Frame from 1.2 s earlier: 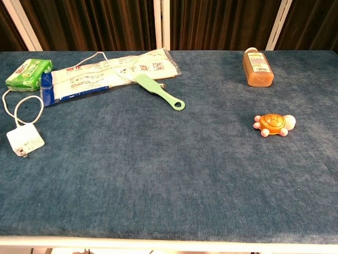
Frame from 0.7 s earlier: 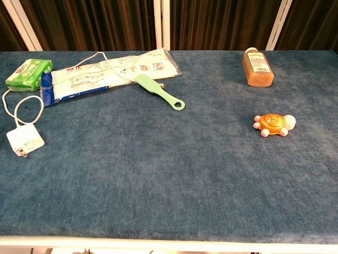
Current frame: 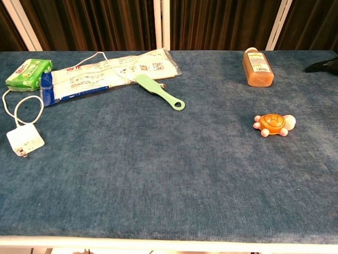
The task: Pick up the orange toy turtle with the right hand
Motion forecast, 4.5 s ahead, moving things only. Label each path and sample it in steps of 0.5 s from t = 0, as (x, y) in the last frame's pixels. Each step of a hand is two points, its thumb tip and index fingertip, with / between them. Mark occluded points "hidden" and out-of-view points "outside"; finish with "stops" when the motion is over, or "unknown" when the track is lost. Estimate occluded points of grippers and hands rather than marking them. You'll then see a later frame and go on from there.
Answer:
orange toy turtle: (274, 124) (274, 124) (273, 125) (270, 126) (271, 127) (267, 126) (267, 126) (267, 126) (270, 125) (277, 126)
right robot hand: (337, 123)/(305, 70) (296, 130)/(266, 91) (282, 132)/(266, 111) (276, 130)/(267, 118) (276, 132)/(267, 120) (283, 137)/(256, 98) (274, 134)/(257, 109) (265, 129)/(260, 120) (277, 127)/(262, 97) (297, 128)/(266, 67)

